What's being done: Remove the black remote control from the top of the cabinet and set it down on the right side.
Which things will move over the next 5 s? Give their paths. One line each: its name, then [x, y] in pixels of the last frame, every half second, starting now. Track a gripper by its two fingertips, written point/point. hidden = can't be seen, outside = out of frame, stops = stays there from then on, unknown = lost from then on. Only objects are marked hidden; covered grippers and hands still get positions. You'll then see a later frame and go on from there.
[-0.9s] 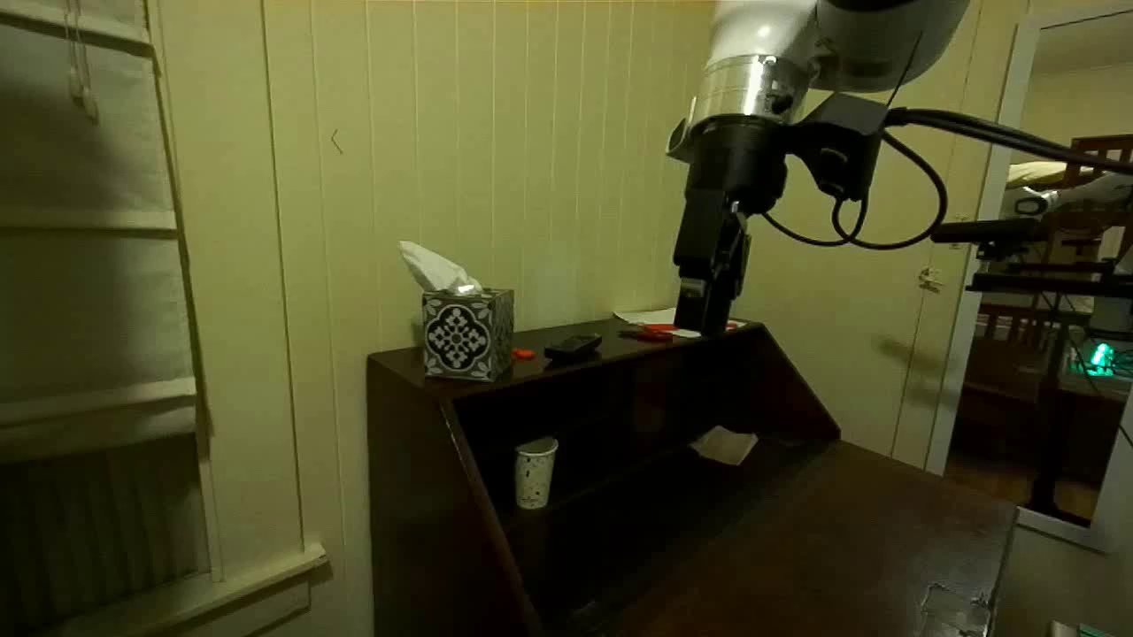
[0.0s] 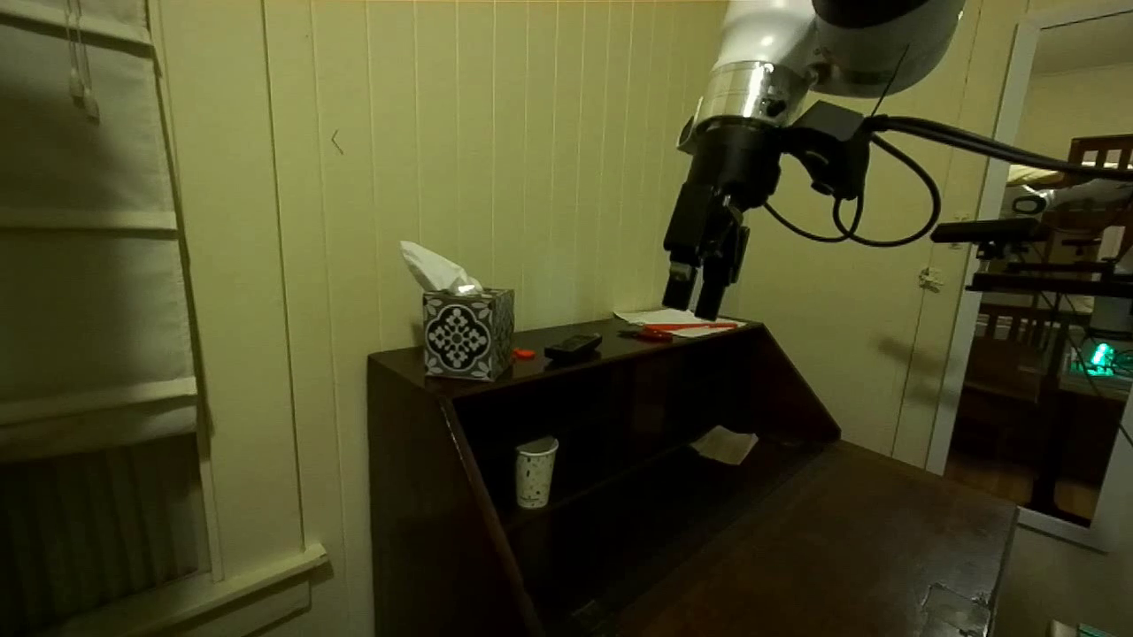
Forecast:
black remote control: [572, 347] [572, 347] [572, 347] [572, 347] [572, 347] [572, 347] [572, 347] [572, 347] [572, 346] [569, 341] [590, 316]
gripper: [705, 319]/[675, 310] [741, 277]/[708, 259] [712, 282]/[666, 265] [686, 284]/[636, 269] [698, 292]/[648, 284] [660, 315]/[612, 310] [612, 324]/[568, 315] [595, 341]/[552, 332] [593, 352]/[551, 344] [584, 353]/[556, 348] [596, 319]/[569, 312]

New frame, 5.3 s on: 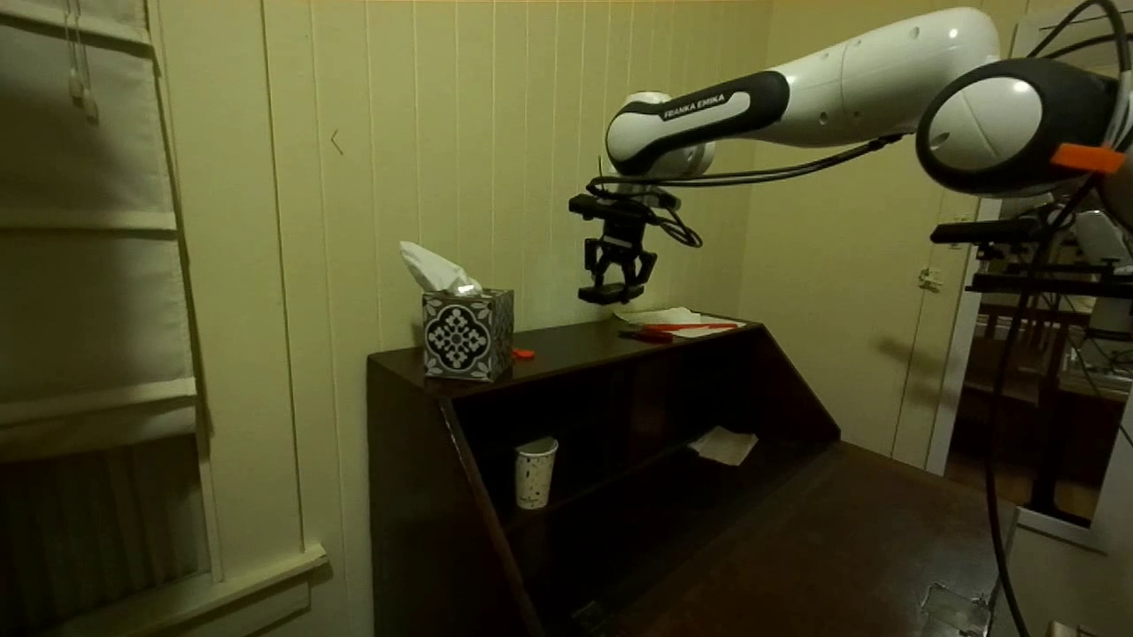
black remote control: [611, 294] [664, 327] [709, 356] [741, 378] [773, 400] [799, 418] [811, 435] [801, 450] stops
gripper: [625, 303]/[600, 295] [675, 325]/[655, 315] [722, 389]/[703, 377] [720, 387]/[701, 376] [763, 408]/[744, 398] [817, 436]/[804, 424] [812, 441]/[804, 429] [801, 458]/[794, 446] [800, 442]/[787, 426] [800, 411]/[771, 401] [809, 390]/[771, 389]

